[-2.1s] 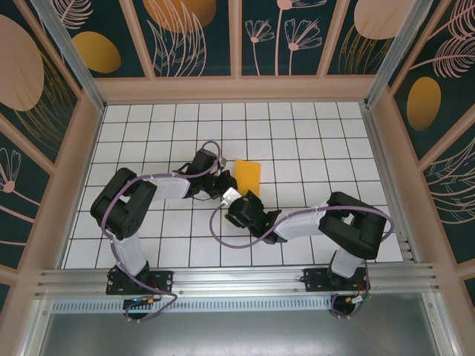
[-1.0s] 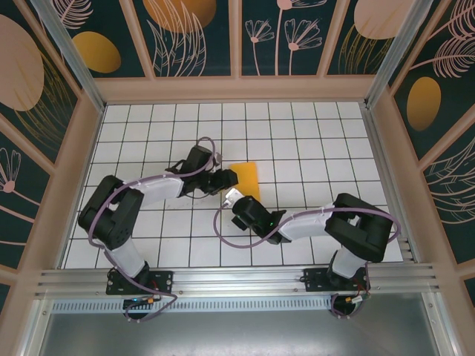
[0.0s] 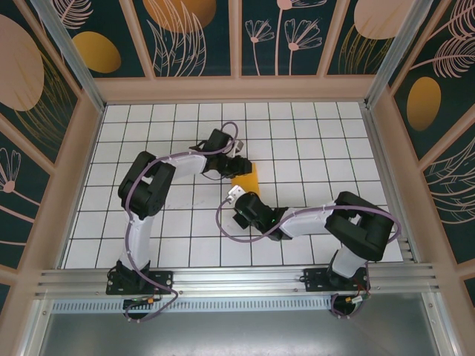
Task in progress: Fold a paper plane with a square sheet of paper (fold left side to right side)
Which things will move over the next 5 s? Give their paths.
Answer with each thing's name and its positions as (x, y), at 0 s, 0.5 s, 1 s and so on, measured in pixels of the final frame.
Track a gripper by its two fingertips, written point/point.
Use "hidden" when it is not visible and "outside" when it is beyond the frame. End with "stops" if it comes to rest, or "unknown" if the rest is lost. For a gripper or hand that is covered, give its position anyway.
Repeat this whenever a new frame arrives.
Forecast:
robot's right gripper: (238, 204)/(239, 204) (242, 199)/(242, 199) (248, 189)/(248, 189) (251, 190)/(251, 190) (254, 189)/(254, 189) stops

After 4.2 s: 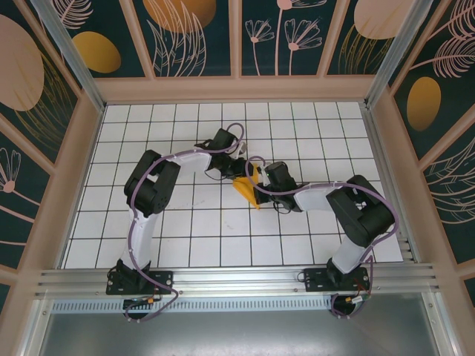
robot's left gripper: (246, 176)/(252, 174) (247, 176)/(252, 174) (247, 175)/(252, 174) (247, 175)/(252, 174) (247, 175)/(253, 174) (238, 161)/(246, 159) (244, 177)/(250, 175) (243, 185)/(249, 183) stops
robot's right gripper: (256, 190)/(256, 190) (256, 191)/(256, 190) (255, 190)/(255, 190) (255, 189)/(256, 189) (255, 190)/(256, 190) (255, 190)/(255, 190) (255, 190)/(255, 190) (255, 190)/(255, 189) (255, 189)/(255, 189) (252, 179)/(259, 178) (244, 203)/(250, 203)

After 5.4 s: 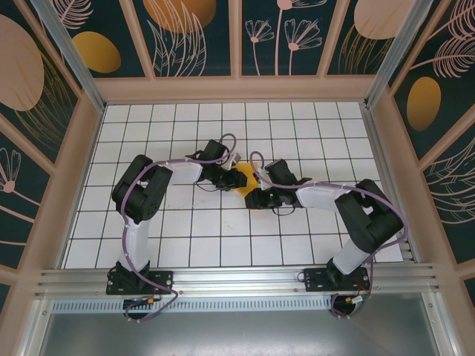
robot's left gripper: (242, 188)/(247, 186) (242, 187)/(247, 186) (240, 182)/(245, 181) (247, 189)/(251, 188) (250, 196)/(254, 195) (248, 197)/(251, 196) (234, 181)/(238, 180) (223, 166)/(227, 165) (245, 188)/(248, 188) stops
robot's right gripper: (246, 204)/(251, 203) (248, 206)/(253, 206) (254, 206)/(254, 206) (253, 206)/(254, 206) (253, 206)/(254, 206) (254, 206)/(254, 206) (254, 206)/(254, 207) (254, 206)/(254, 206) (254, 206)/(254, 206) (259, 210)/(260, 210) (257, 200)/(257, 200)

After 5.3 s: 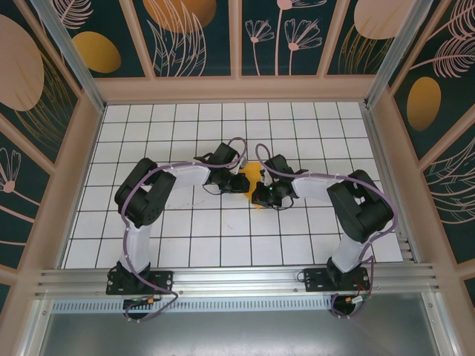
robot's left gripper: (245, 190)/(247, 190) (245, 190)/(248, 190) (239, 167)/(250, 166) (226, 172)/(238, 169) (231, 177)/(243, 173) (240, 181)/(245, 179) (242, 180)/(246, 178) (243, 179)/(247, 178) (242, 177)/(248, 175) (231, 165)/(242, 161) (239, 177)/(246, 174)
robot's right gripper: (253, 202)/(254, 202) (258, 208)/(258, 208) (264, 191)/(273, 192) (254, 180)/(261, 181) (258, 180)/(262, 180) (259, 180)/(263, 181) (251, 179)/(262, 178) (246, 195)/(257, 193) (248, 194)/(256, 193) (250, 194)/(253, 194) (252, 195)/(255, 195)

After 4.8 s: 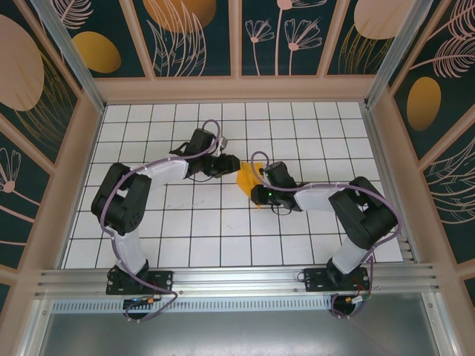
robot's left gripper: (233, 171)/(240, 168) (244, 179)/(252, 177) stops
robot's right gripper: (253, 195)/(255, 195) (251, 193)/(253, 194) (252, 193)/(254, 193) (252, 193)/(255, 194) (251, 191)/(256, 193) (262, 172)/(266, 175) (258, 173)/(262, 176) stops

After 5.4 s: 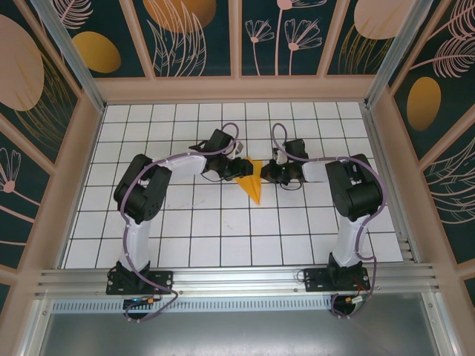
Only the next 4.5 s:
robot's left gripper: (243, 176)/(252, 173) (253, 166)/(260, 164) (251, 171)/(258, 168) (249, 172)/(256, 170) (249, 172)/(255, 170) (249, 172)/(255, 170) (249, 172)/(255, 170) (249, 172)/(255, 170) (249, 172)/(256, 170) (251, 174)/(258, 172)
robot's right gripper: (260, 176)/(261, 176) (260, 176)/(261, 176) (260, 176)/(260, 176) (258, 173)/(261, 175) (261, 164)/(266, 166) (246, 189)/(252, 191) (248, 191)/(254, 192) (250, 193)/(255, 195) (252, 197)/(256, 197) (255, 204)/(258, 205)

